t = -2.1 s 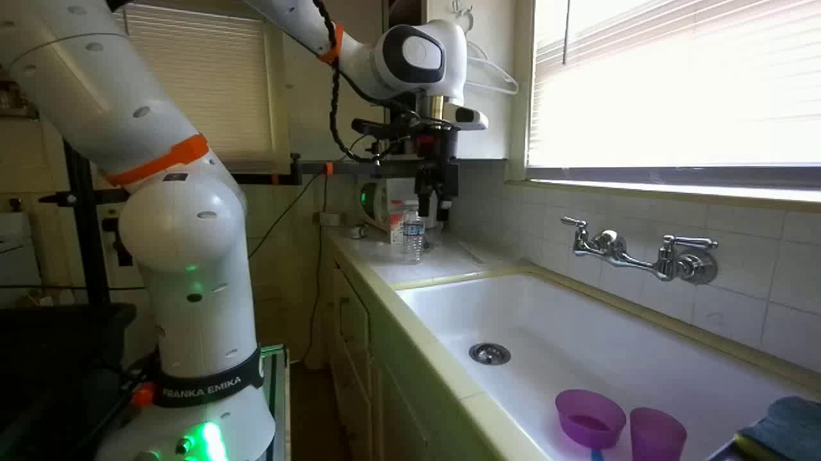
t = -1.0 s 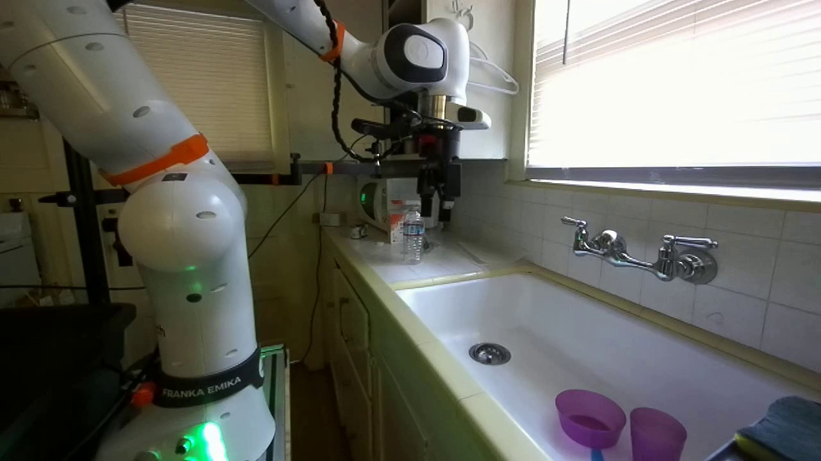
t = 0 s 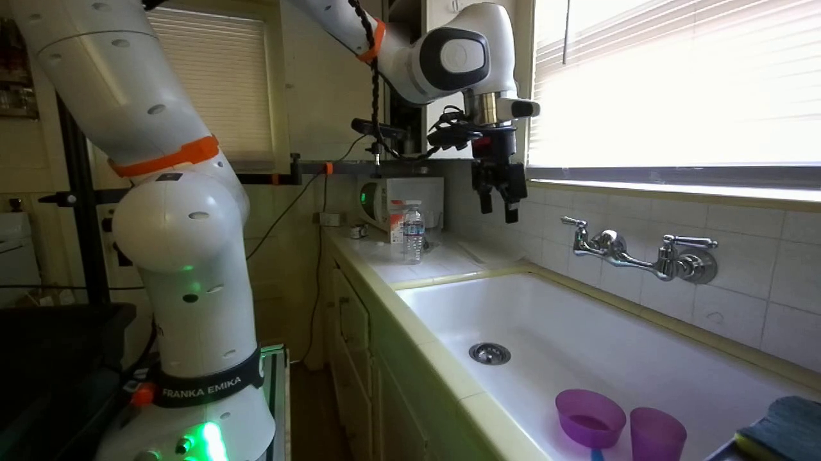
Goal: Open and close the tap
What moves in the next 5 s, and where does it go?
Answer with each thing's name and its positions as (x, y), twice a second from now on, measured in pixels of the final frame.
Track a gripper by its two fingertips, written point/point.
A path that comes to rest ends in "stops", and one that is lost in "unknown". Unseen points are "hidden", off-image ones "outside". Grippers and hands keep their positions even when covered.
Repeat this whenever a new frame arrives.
gripper: (514, 223)/(490, 215) (548, 224)/(518, 215) (564, 225)/(532, 215) (582, 217)/(549, 210) (629, 204)/(589, 199) (677, 202)/(629, 199) (715, 203)/(660, 202) (750, 205)/(687, 206) (764, 214)/(698, 214) (776, 220)/(709, 220) (777, 227)/(710, 226)

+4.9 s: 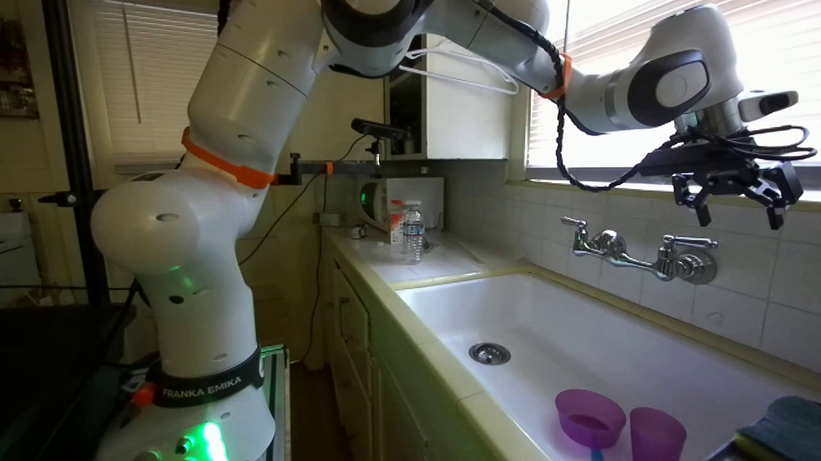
gripper: (776, 227)/(709, 225) (780, 232)/(713, 229) (775, 242)/(709, 237) (770, 246)/(705, 240) (769, 246)/(704, 240) stops

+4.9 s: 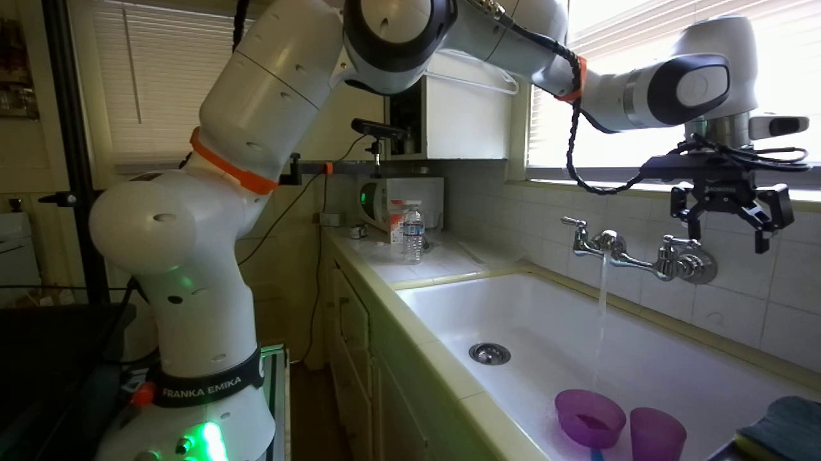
gripper: (762, 251)/(699, 242) (780, 246)/(711, 240) (748, 250)/(683, 243) (743, 261)/(678, 252) (763, 261)/(696, 253) (771, 265)/(704, 255) (771, 266)/(705, 255) (770, 266)/(705, 255) (750, 256)/(688, 244) (703, 256)/(646, 242) (644, 263)/(595, 248)

